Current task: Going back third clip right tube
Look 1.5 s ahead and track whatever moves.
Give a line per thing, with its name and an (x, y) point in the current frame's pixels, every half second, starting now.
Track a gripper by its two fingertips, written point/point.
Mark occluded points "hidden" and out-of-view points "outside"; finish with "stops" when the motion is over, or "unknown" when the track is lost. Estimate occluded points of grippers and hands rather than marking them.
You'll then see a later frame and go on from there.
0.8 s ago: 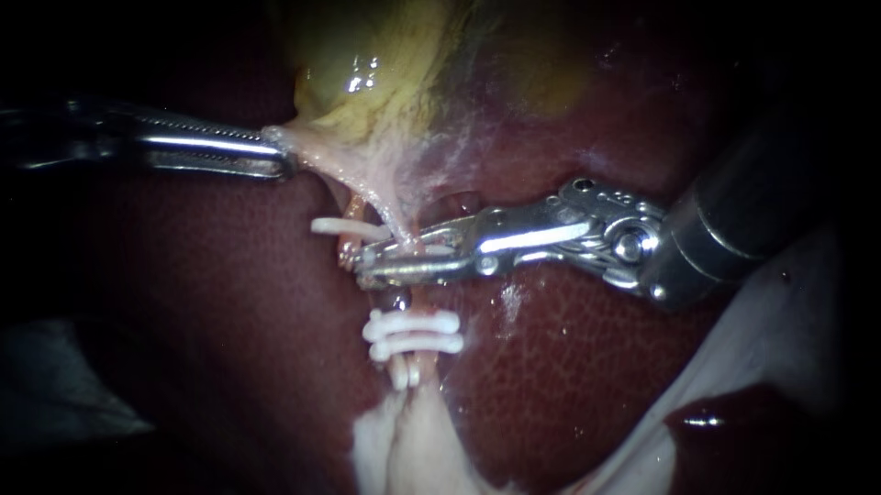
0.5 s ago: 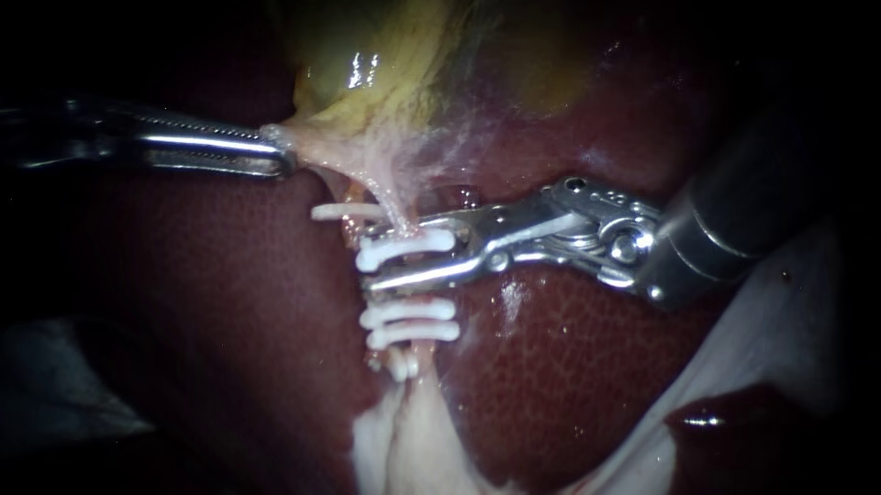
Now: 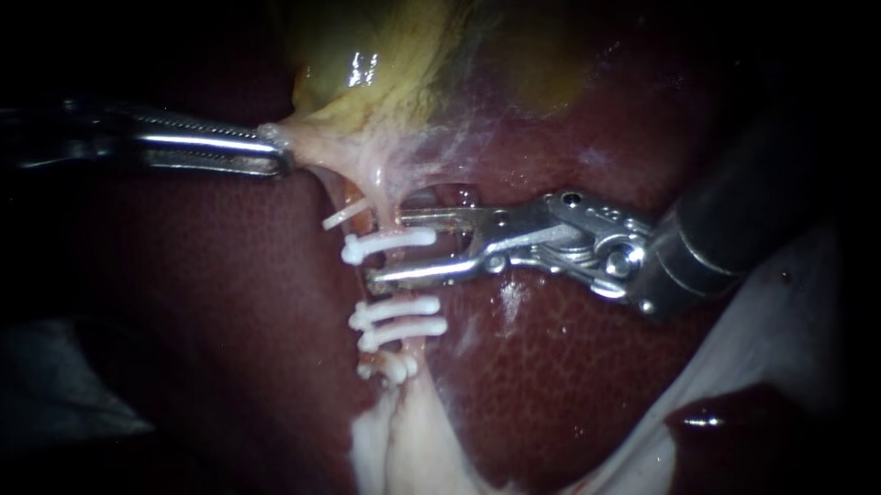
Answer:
right gripper: (373, 219)/(370, 281) (437, 220)/(432, 291) (505, 226)/(504, 307) (560, 232)/(563, 320)

